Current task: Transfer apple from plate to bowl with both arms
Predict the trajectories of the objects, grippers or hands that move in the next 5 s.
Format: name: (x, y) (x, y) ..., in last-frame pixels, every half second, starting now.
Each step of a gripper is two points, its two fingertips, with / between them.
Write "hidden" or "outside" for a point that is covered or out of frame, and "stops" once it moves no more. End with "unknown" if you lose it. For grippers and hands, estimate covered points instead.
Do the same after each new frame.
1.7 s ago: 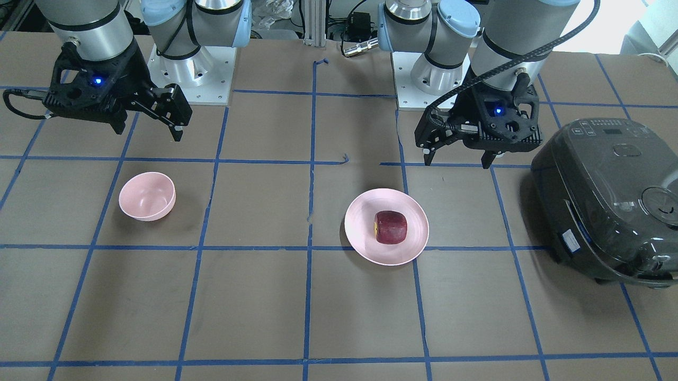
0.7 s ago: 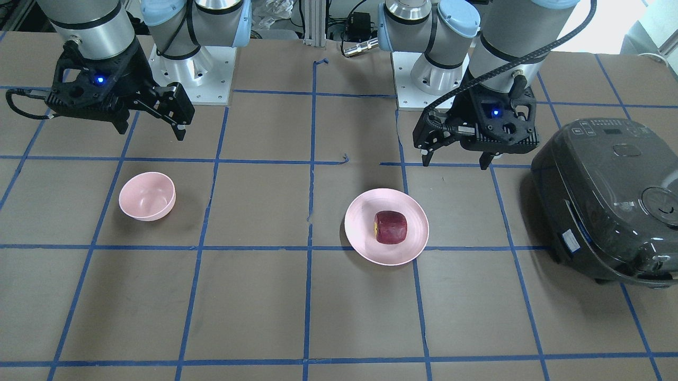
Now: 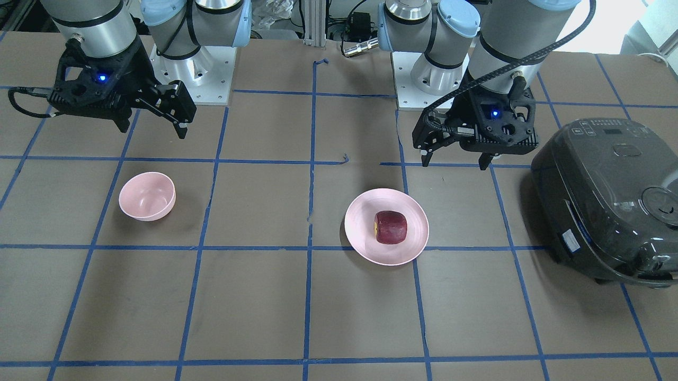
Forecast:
small pink bowl: (147, 196) (147, 196) (147, 196) (147, 196) (147, 196) (147, 196) (147, 196) (151, 194) (156, 192) (192, 194) (240, 197)
robot's left gripper: (479, 166)/(426, 164) (478, 166)/(426, 164) (479, 165)/(426, 163) (477, 167)/(425, 165) (478, 168)/(425, 166) (475, 177)/(425, 176) (451, 199)/(407, 199) (425, 209)/(385, 210) (417, 227)/(379, 228) (412, 231)/(375, 234) (410, 233)/(375, 236)
robot's right gripper: (182, 135)/(129, 129) (182, 134)/(129, 128) (185, 134)/(133, 128) (183, 143)/(131, 139) (139, 167)/(89, 167) (127, 189)/(84, 195) (143, 198)/(104, 203) (141, 198)/(121, 201) (135, 194)/(133, 194) (172, 192)/(170, 192) (223, 195)/(222, 195)

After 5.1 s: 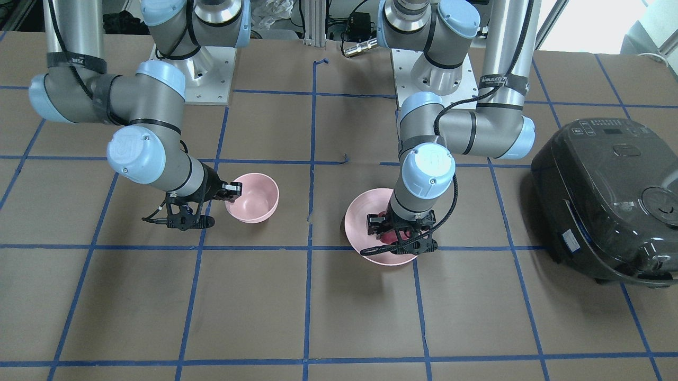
dark red apple: (390, 226) (390, 226) (389, 226) (367, 222) (316, 209) (274, 201) (242, 197) (242, 200) stops
robot's left gripper: (409, 234)/(377, 237) (412, 236)/(383, 239) (409, 235)/(378, 237) (386, 227)/(354, 228) (337, 215)/(304, 217) (275, 201)/(242, 202) (257, 202)/(226, 204) (258, 209)/(227, 211) (259, 209)/(227, 212) (258, 201)/(216, 202) (317, 200)/(272, 200)
robot's right gripper: (230, 197)/(228, 197) (230, 200)/(229, 200) (235, 200)/(219, 199) (220, 207)/(180, 203) (140, 192)/(93, 187) (110, 182)/(62, 177) (109, 182)/(61, 176) (108, 182)/(60, 176) (108, 181)/(60, 176) (106, 181)/(58, 175) (106, 173)/(56, 165)

